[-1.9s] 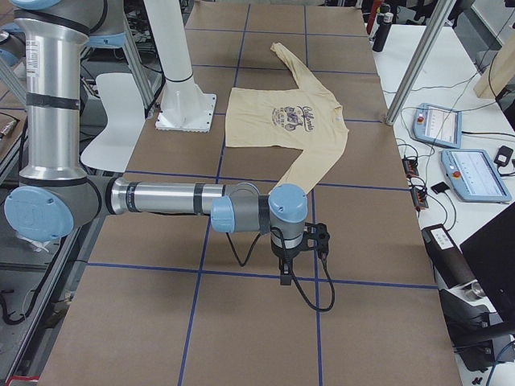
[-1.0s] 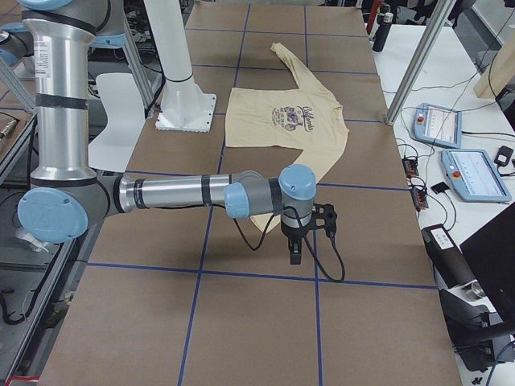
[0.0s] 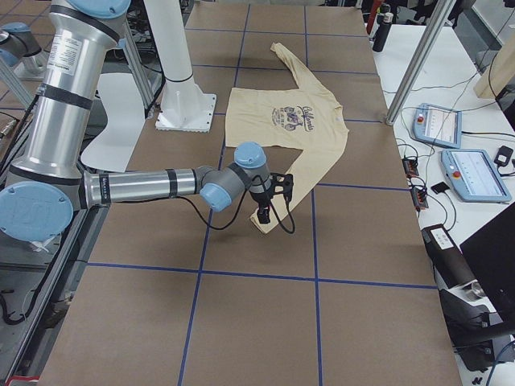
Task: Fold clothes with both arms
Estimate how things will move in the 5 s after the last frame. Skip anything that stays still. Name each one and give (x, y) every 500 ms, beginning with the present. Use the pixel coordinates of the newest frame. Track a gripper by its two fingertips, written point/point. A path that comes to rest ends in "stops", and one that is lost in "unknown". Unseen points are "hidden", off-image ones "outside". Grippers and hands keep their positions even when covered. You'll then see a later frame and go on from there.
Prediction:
cream long-sleeved printed shirt: (293, 125) (293, 125) (293, 125) (293, 125) (293, 125) (293, 124) (293, 123) (293, 122) (292, 119) (290, 117) (289, 115)
robot's right gripper: (271, 199)/(268, 221) (272, 207)/(270, 228) (275, 220)/(274, 233) (271, 225)/(271, 235) (268, 227)/(267, 235) (268, 227)/(268, 227) (287, 192)/(287, 193) (312, 135)/(312, 135) (325, 92)/(325, 92) (326, 67)/(326, 67) (323, 55)/(319, 60)

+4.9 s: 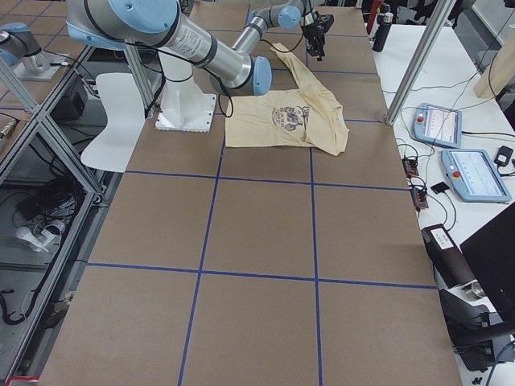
robot's left gripper: outside outside outside/(298, 2) (296, 17)/(287, 22) (287, 30)/(278, 36) (279, 39)/(271, 44) (275, 44)/(270, 46) (276, 44)/(276, 44) (285, 44)/(285, 44) (300, 45)/(300, 45) (311, 58)/(311, 58)
robot's right gripper: (323, 57)/(320, 61) (333, 60)/(326, 72) (336, 99)/(332, 113) (330, 138)/(331, 155) (319, 166)/(323, 186) (317, 171)/(320, 192) (314, 175)/(317, 197) stops

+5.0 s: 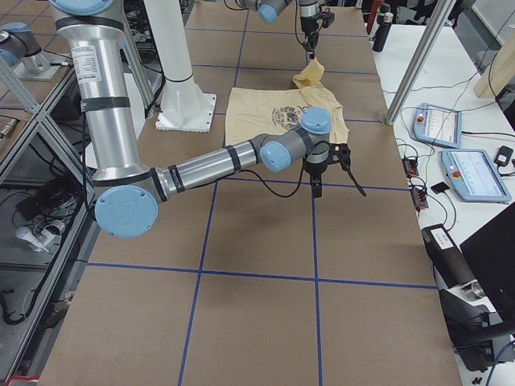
robot's left gripper: (312, 59)/(312, 59) (321, 77)/(321, 77) (314, 107)/(314, 107) (311, 112)/(311, 118) (302, 93)/(297, 102) (285, 71)/(278, 79) (265, 67)/(259, 74) (244, 76)/(240, 82) (237, 84)/(234, 88) stops
robot's right gripper: (313, 175)/(316, 196) (313, 175)/(316, 196) (313, 175)/(316, 196) (314, 174)/(316, 195) (308, 154)/(307, 175) (283, 138)/(279, 156) (258, 131)/(252, 147) (248, 130)/(241, 146) stops

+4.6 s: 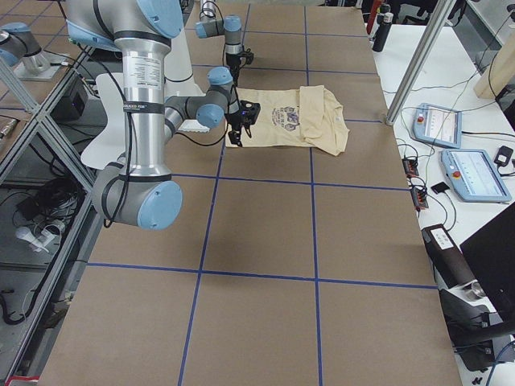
robot's right gripper: (247, 130)/(241, 146) (247, 130)/(241, 146) (247, 130)/(240, 146) (247, 130)/(240, 146) (246, 130)/(240, 146) (239, 129)/(231, 144) (226, 132)/(221, 140) (225, 134)/(222, 138) (227, 137)/(224, 141) (228, 144)/(225, 148) (228, 143)/(226, 148)

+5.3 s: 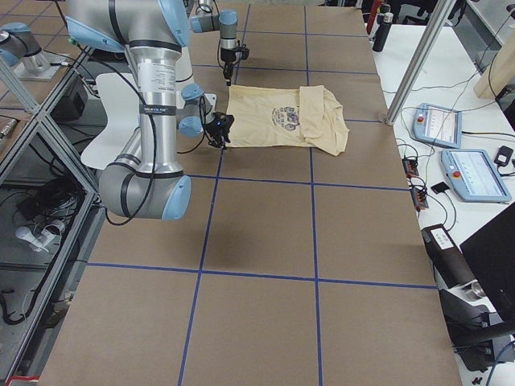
cream long-sleeved printed shirt: (286, 118) (286, 118) (286, 118) (286, 116) (277, 114) (272, 115) (278, 117) (282, 120) stops
robot's left gripper: (229, 86)/(229, 86) (229, 85)/(228, 85) (228, 85)/(228, 85) (227, 84)/(227, 84) (212, 59)/(212, 59) (233, 56)/(233, 57) (274, 58)/(274, 58) (291, 68)/(291, 68) (296, 73)/(295, 77) (290, 69)/(286, 77) (263, 83)/(259, 90)
robot's right gripper: (229, 143)/(226, 149) (229, 142)/(226, 147) (230, 143)/(229, 146) (231, 133)/(231, 133) (214, 104)/(213, 104) (237, 101)/(237, 101) (281, 110)/(281, 110) (307, 127)/(306, 127) (317, 132)/(313, 140) (323, 131)/(316, 146) (323, 135)/(317, 151)

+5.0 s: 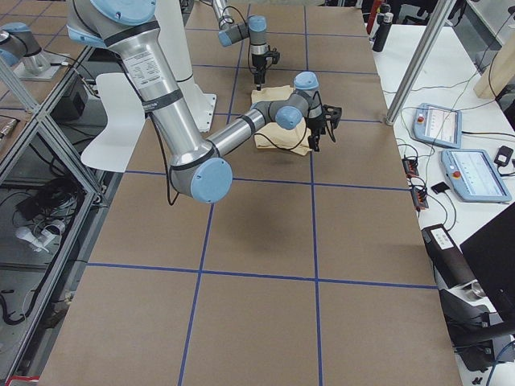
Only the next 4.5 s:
cream long-sleeved printed shirt: (282, 121) (282, 121) (282, 121) (283, 120) (294, 111) (303, 104) stops
robot's left gripper: (263, 84)/(259, 91) (258, 90)/(256, 93) (254, 92)/(254, 93) (264, 87)/(264, 87) (298, 78)/(298, 78) (330, 78)/(330, 79) (337, 73)/(335, 77) (331, 63)/(325, 72) stops
robot's right gripper: (323, 135)/(317, 151) (323, 136)/(317, 151) (323, 135)/(317, 151) (323, 137)/(317, 153) (323, 137)/(317, 152) (323, 136)/(317, 152) (322, 132)/(316, 147) (315, 117)/(309, 130) (302, 121)/(299, 128) (296, 125)/(295, 130)

